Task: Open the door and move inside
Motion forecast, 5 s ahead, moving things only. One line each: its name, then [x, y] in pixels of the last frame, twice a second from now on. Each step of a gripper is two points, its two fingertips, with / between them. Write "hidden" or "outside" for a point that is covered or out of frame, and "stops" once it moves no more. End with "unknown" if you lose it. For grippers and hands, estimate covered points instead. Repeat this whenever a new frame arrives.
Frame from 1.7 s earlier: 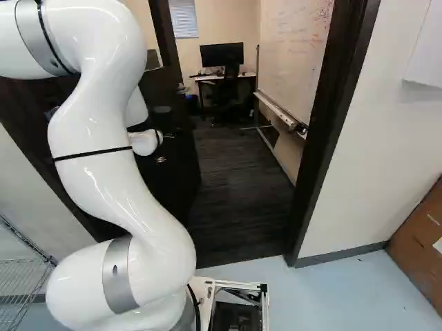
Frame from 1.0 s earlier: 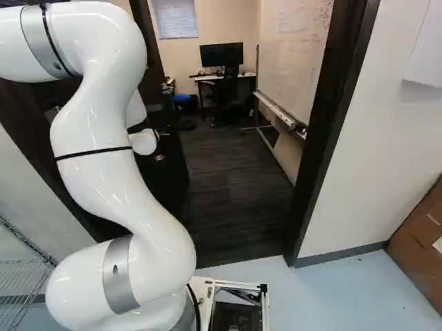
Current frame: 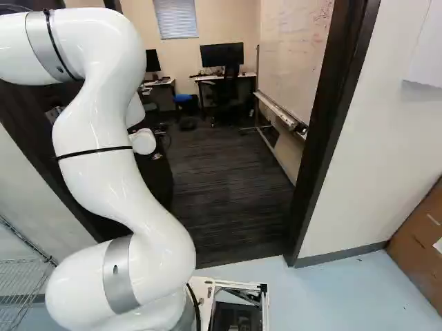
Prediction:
black robot gripper: [142, 123]/[164, 123] [149, 122]/[171, 122] [155, 121]/[177, 122] [161, 121]/[183, 121] [163, 120]/[186, 121] [167, 121]/[191, 122] [173, 126]/[199, 127] [179, 136]/[209, 137] [183, 145]/[217, 147] [185, 150]/[219, 153] [185, 153]/[220, 155]

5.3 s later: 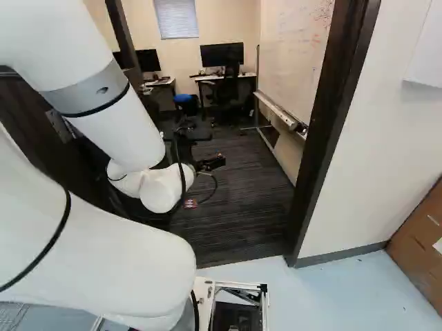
dark wooden door: [109, 110] [106, 113] [97, 120] [84, 129] [80, 141] [77, 153] [77, 165] [77, 174] [73, 181] [65, 190] [56, 202]

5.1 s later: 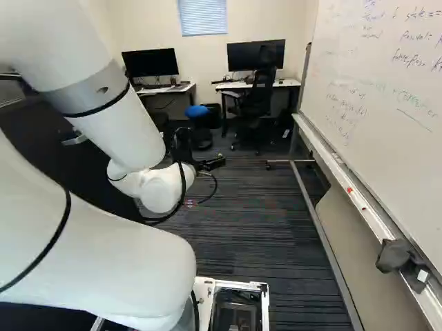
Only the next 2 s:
dark wooden door: [54, 204] [43, 224] [32, 259] [28, 291] [26, 309]

